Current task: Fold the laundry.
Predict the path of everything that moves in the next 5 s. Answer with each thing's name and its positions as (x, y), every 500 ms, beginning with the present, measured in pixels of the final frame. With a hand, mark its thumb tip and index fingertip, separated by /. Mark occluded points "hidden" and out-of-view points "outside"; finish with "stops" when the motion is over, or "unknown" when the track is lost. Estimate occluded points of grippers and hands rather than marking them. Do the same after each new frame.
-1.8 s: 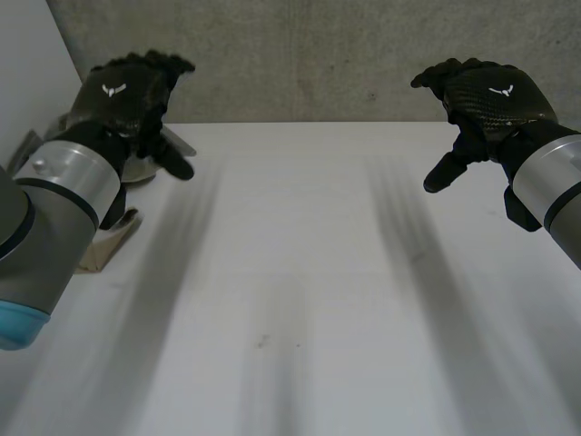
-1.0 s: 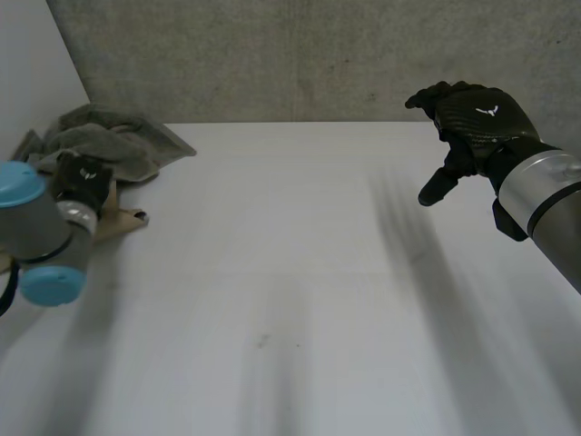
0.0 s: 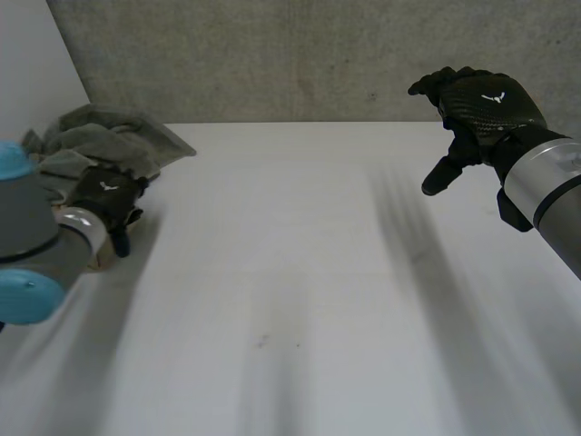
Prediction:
grey towel: (98, 152) (98, 152) (98, 152) (181, 189) (200, 202) (200, 203) (195, 197) (120, 174) (96, 187) (93, 200) (93, 199)
khaki shorts: (74, 227) (74, 227) (72, 218) (215, 251) (256, 267) (257, 269) (255, 267) (250, 263) stops
left black-gloved robot hand: (123, 253)/(145, 183) (100, 262)/(134, 200) (94, 229)/(113, 203) (266, 223)/(286, 179) (238, 183)/(254, 88) (178, 249)/(200, 167) (179, 238)/(194, 202) (54, 142)/(56, 119) (118, 188)/(129, 134) (179, 236)/(201, 161) (157, 230)/(181, 159)
right black-gloved robot hand: (427, 191)/(410, 92) (436, 188)/(422, 91) (436, 191)/(423, 96) (468, 168)/(461, 72) (449, 210)/(424, 122) (343, 294)/(301, 213) (326, 301)/(289, 246) (342, 294)/(306, 248) (412, 259)/(387, 220) (398, 271)/(375, 215) (285, 328)/(258, 243)

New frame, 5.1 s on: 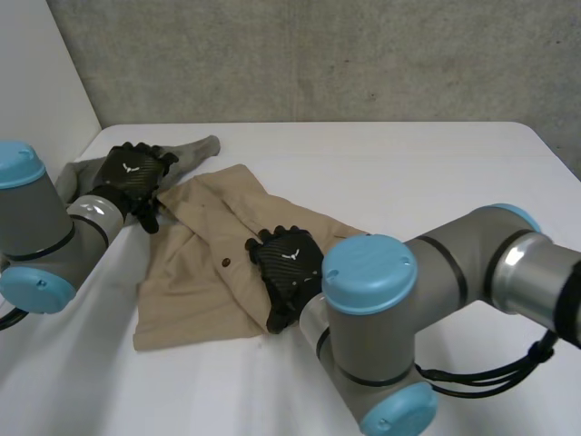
khaki shorts: (250, 263) (258, 255) (267, 246) (265, 172) (266, 188) (304, 244) (302, 256) (302, 252) (302, 234) (264, 136) (282, 209)
left black-gloved robot hand: (153, 231)/(176, 159) (172, 206)/(192, 151) (190, 181)/(208, 143) (161, 86)/(174, 44) (161, 84)/(169, 30) (215, 191)/(236, 110) (178, 254)/(203, 178) (160, 315)/(187, 267) (158, 267)/(177, 232) outside (167, 109)/(175, 80)
right black-gloved robot hand: (274, 329)/(251, 246) (326, 272)/(304, 211) (378, 215)/(357, 176) (438, 107)/(416, 73) (463, 77)/(438, 41) (448, 154)/(429, 109) (467, 257)/(431, 183) (413, 351)/(378, 279) (426, 293)/(402, 251) (518, 56)/(493, 48) (447, 119)/(434, 98)

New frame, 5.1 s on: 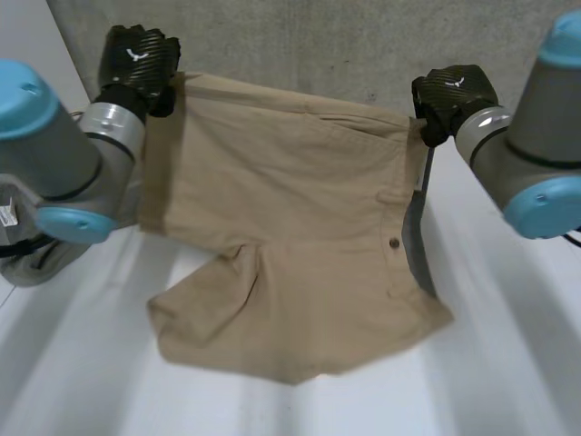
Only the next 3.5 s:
khaki shorts: (287, 227) (300, 248) (300, 248) (300, 239) (302, 288) (311, 304) (304, 291) (302, 286)
left black-gloved robot hand: (167, 109)/(175, 80) (201, 155)/(219, 67) (216, 376)/(238, 328) (209, 339)/(223, 297) (164, 384)/(199, 333) (164, 356)/(197, 311) (178, 299)/(197, 268) (178, 290)/(195, 260)
right black-gloved robot hand: (429, 142)/(419, 117) (426, 196)/(406, 124) (438, 309)/(396, 259) (434, 301)/(399, 262) (472, 351)/(420, 310) (467, 372)/(416, 319) (431, 417)/(387, 340) (418, 379)/(394, 340)

